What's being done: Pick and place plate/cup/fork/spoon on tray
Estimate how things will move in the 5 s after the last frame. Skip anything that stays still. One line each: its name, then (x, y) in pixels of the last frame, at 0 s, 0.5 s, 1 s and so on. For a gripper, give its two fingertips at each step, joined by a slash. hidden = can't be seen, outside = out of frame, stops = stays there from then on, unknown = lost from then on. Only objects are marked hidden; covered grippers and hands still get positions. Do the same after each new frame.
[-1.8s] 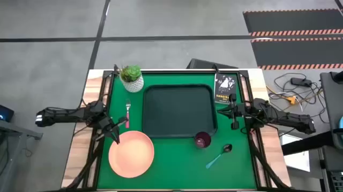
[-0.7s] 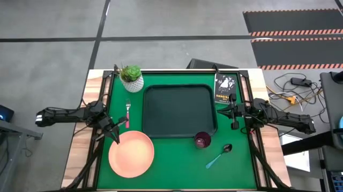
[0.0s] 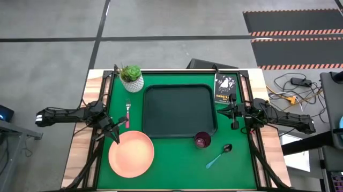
robot's left gripper: (120, 144)/(120, 144) (120, 144)/(120, 144) (120, 142)/(120, 142) (114, 137)/(114, 137) (114, 135)/(114, 135) (124, 120)/(124, 120) (125, 114)/(125, 114) (143, 112)/(143, 112) (151, 112)/(151, 112) (160, 137)/(160, 137) (150, 169)/(150, 169)
robot's right gripper: (217, 112)/(217, 112) (217, 112)/(217, 112) (217, 112)/(217, 112) (218, 109)/(218, 109) (227, 99)/(227, 99) (234, 99)/(234, 98) (239, 103)/(239, 103) (226, 101)/(226, 101) (229, 111)/(229, 111) (230, 115)/(230, 115) (232, 115)/(232, 115)

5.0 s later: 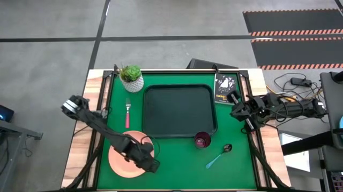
peach plate: (131, 154) (131, 154) (131, 154) (131, 154) (132, 152) (132, 154) (139, 151) (154, 130) (167, 104) (167, 102) (168, 106)
robot's left gripper: (150, 169)/(150, 169) (148, 168)/(148, 168) (145, 165)/(148, 167) (146, 164)/(149, 169) (146, 163)/(149, 167) (145, 168)/(146, 168) (146, 171)/(146, 172) (154, 153)/(154, 153) (170, 121)/(170, 121) (169, 120)/(169, 120) (171, 122)/(172, 123)

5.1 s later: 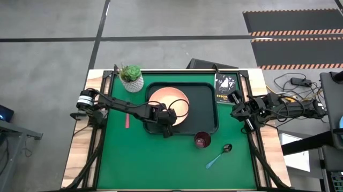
robot's left gripper: (171, 121)/(172, 123) (169, 109)/(170, 110) (167, 110)/(167, 111) (171, 114)/(171, 115) (168, 120)/(168, 121) (160, 119)/(160, 119) stops
robot's right gripper: (230, 115)/(230, 115) (229, 116)/(229, 115) (229, 115)/(229, 115) (221, 122)/(221, 122) (206, 121)/(206, 121) (201, 125)/(201, 125) (194, 128)/(194, 128) (193, 128)/(193, 127) (196, 129)/(195, 123) (199, 135)/(198, 130) (199, 134)/(199, 131)

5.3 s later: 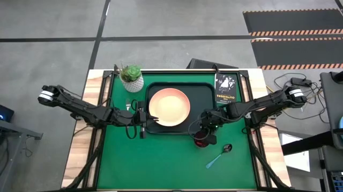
dark red cup: (202, 140) (201, 113) (200, 92) (196, 90) stops
robot's left gripper: (158, 119)/(158, 119) (158, 119)/(158, 119) (158, 118)/(159, 119) (158, 119)/(159, 119) (159, 118)/(159, 119) (158, 119)/(158, 119) (157, 120)/(157, 121) (147, 122)/(147, 122) (133, 117)/(133, 117) (129, 117)/(130, 118) (128, 113)/(132, 114)
robot's right gripper: (199, 133)/(199, 133) (195, 111)/(195, 111) (204, 81)/(204, 81) (199, 81)/(199, 81) (197, 80)/(198, 79) (197, 74)/(200, 72) (202, 74)/(204, 72) (197, 89)/(197, 85) (201, 95)/(200, 92) stops

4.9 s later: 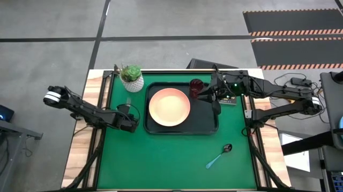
pink-handled fork: (127, 113) (126, 112) (126, 111) (129, 110) (143, 107) (159, 104) (158, 102) (161, 101) (164, 100) (167, 99) (198, 99)
robot's left gripper: (128, 114)/(132, 115) (123, 113)/(127, 114) (121, 113)/(125, 114) (126, 111)/(127, 112) (146, 105)/(147, 106) (158, 103)/(159, 104) (158, 99)/(159, 99) (157, 94)/(159, 95) (158, 95)/(159, 96) (155, 98)/(162, 103) (162, 115)/(165, 123)
robot's right gripper: (200, 97)/(200, 94) (200, 97)/(200, 94) (200, 97)/(199, 94) (198, 101)/(198, 99) (189, 105)/(189, 101) (174, 102)/(173, 96) (164, 95)/(165, 89) (158, 91)/(159, 90) (158, 92)/(158, 92) (166, 94)/(166, 94) (194, 101)/(194, 101)

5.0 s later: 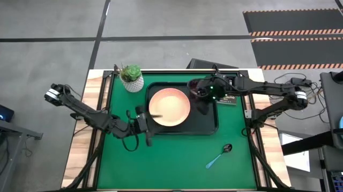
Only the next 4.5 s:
pink-handled fork: (198, 99) (202, 113) (207, 113) (205, 112) (204, 112) (204, 112) (204, 112) (203, 112) (201, 112) (198, 111)
robot's left gripper: (162, 115)/(165, 123) (152, 114)/(153, 122) (145, 107)/(147, 114) stops
robot's right gripper: (194, 101)/(194, 101) (196, 109)/(196, 109) (202, 109)/(202, 109) (201, 107)/(202, 107) (201, 107)/(202, 107) (205, 105)/(206, 104) (202, 112)/(204, 111) (198, 115)/(200, 113) stops

